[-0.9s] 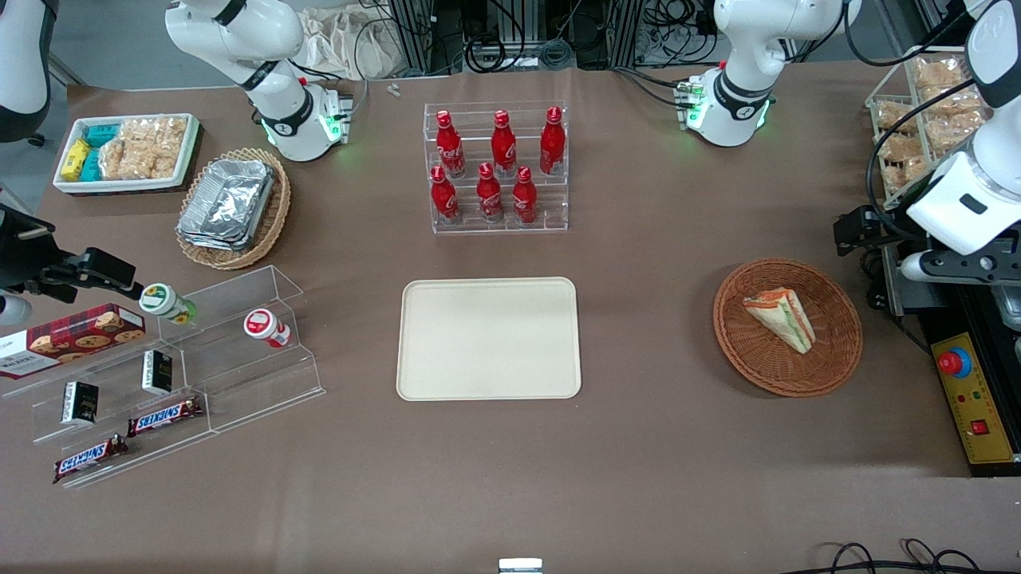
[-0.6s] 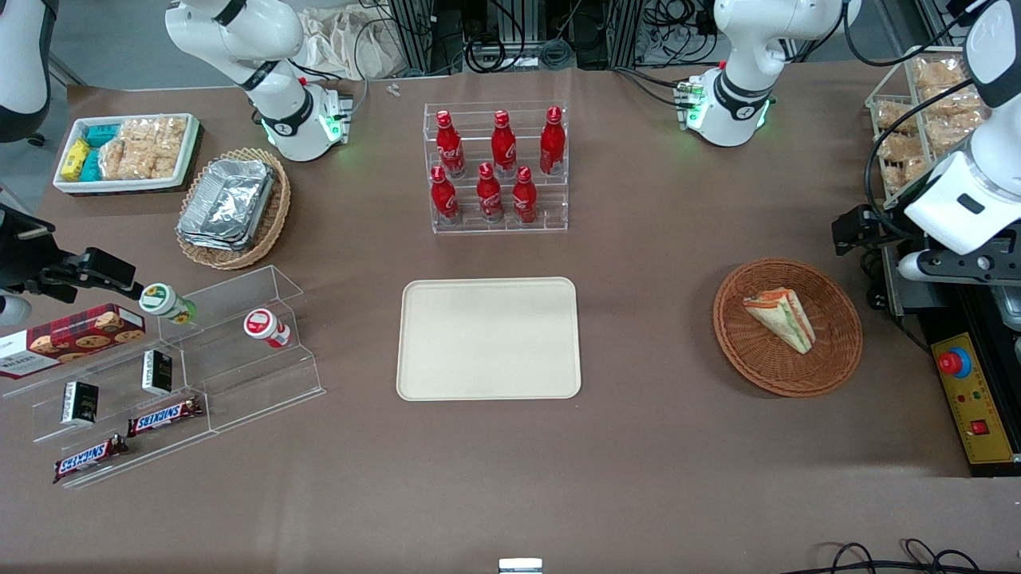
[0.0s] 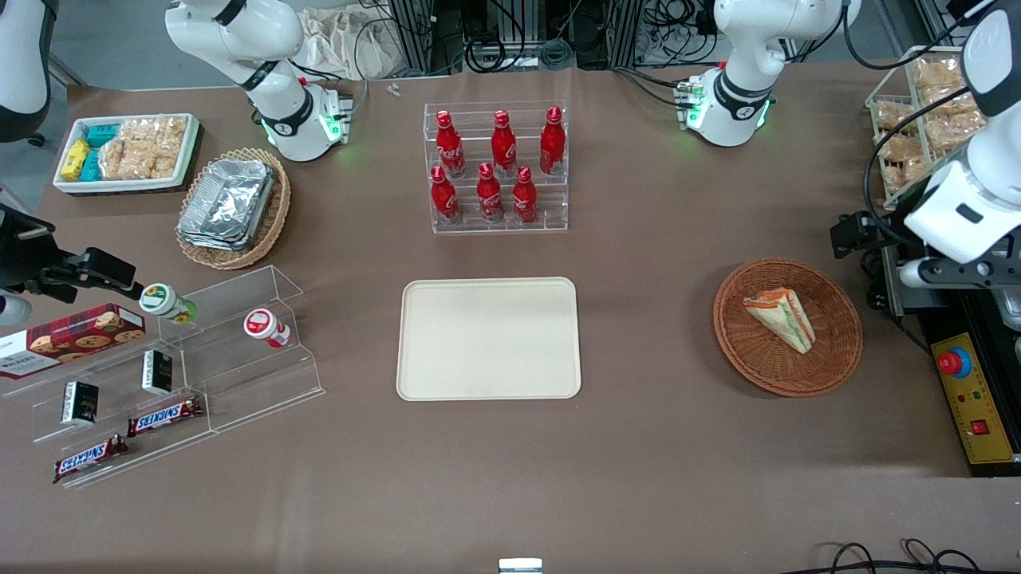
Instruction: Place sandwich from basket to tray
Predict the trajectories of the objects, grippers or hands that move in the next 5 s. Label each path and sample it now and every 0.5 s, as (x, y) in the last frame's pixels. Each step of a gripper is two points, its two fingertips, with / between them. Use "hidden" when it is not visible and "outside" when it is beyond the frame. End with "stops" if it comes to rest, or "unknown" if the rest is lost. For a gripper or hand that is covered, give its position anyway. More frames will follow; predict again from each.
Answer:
triangular sandwich: (783, 317) (783, 317) (783, 317) (783, 317) (783, 317) (783, 317) (783, 317) (786, 286) (704, 267) (594, 291) (558, 318)
gripper: (836, 254)/(902, 254) (827, 270)/(882, 246) (796, 304)/(839, 278) (790, 313)/(823, 285) (787, 316)/(815, 287) (776, 319)/(802, 291) (768, 320)/(786, 301) (783, 284)/(796, 276) (698, 240)/(709, 239) (577, 259)/(587, 260) (552, 306)/(561, 307)

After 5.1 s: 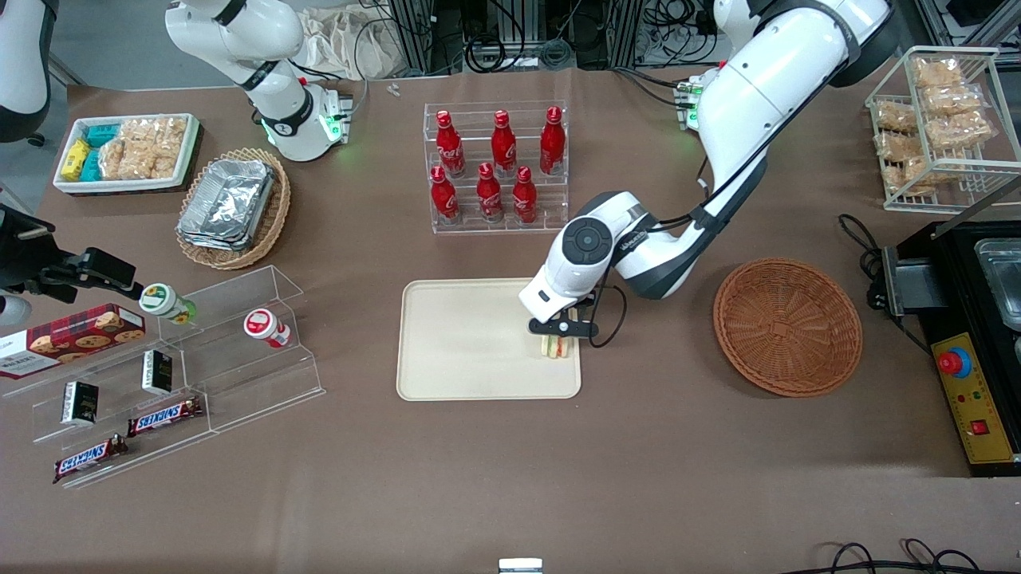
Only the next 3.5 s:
gripper: (549, 308)/(558, 309) (542, 309)/(568, 311) (535, 309)/(577, 311) (574, 299)/(623, 295) (662, 271)/(718, 267) (756, 232)/(818, 228) (833, 203)/(896, 195) (835, 197)/(900, 194)

